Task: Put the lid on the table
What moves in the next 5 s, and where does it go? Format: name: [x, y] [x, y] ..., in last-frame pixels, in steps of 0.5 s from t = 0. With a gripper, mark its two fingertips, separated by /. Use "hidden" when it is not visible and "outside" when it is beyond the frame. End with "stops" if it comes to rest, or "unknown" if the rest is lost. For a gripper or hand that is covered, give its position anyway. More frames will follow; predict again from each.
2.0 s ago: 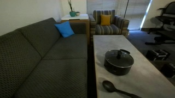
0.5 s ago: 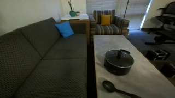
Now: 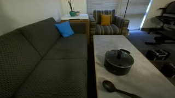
gripper: outside outside outside outside [153, 7]/[137, 6] [145, 23]/[131, 22] [144, 23]/[130, 22] [136, 35]/[124, 34] [135, 41]/[123, 41] [135, 40]/[123, 40] [135, 42]/[123, 41]

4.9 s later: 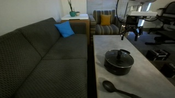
gripper: [135, 41]/[123, 40] [135, 45]/[123, 44] [135, 47]/[123, 46] [135, 48]/[123, 48] [136, 49]/[124, 49] [135, 51]/[123, 51] [134, 52]/[122, 53] [128, 48]/[118, 49] [123, 51]/[114, 52] [124, 54]/[115, 55] [124, 54]/[115, 55]

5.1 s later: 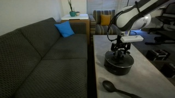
gripper: [124, 54]/[115, 55] [124, 54]/[115, 55] [123, 55]/[117, 56] [121, 55]/[117, 55] [121, 55]/[117, 55] [120, 52]/[116, 53] [119, 47]/[115, 47] [123, 46]/[115, 48] [126, 49]/[116, 50] [127, 51]/[117, 52] [125, 52]/[115, 52]

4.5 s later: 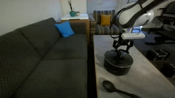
glass lid with black knob: [119, 58] [119, 58] [119, 58] [119, 58] [120, 60] [120, 59] [119, 58] [117, 56] [114, 52] [120, 50] [131, 51]
gripper: [127, 51]/[117, 52] [125, 52]/[115, 52] [124, 52]/[114, 53] [121, 54]/[117, 54] [122, 55]/[118, 55] [122, 55]/[118, 55] [121, 54]/[117, 54] [119, 51]/[114, 51] [116, 47]/[112, 47] [120, 46]/[116, 46] [133, 45]/[128, 44]

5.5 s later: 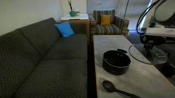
glass lid with black knob: [148, 54] [159, 60] [161, 66] [149, 64] [145, 66] [143, 67] [141, 68] stops
gripper: [151, 48]/[145, 48] [163, 55]/[156, 53] [163, 60]/[156, 59] [152, 59]/[146, 58] [148, 62]/[142, 61] [145, 62]/[140, 61] [143, 64]/[138, 63] [144, 64]/[139, 63] [146, 63]/[136, 59] [146, 57]/[134, 54] [148, 50]/[135, 48]

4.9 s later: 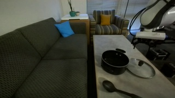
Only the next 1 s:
gripper: [148, 51]/[135, 49] [152, 48]/[138, 47] [156, 48]/[141, 47]

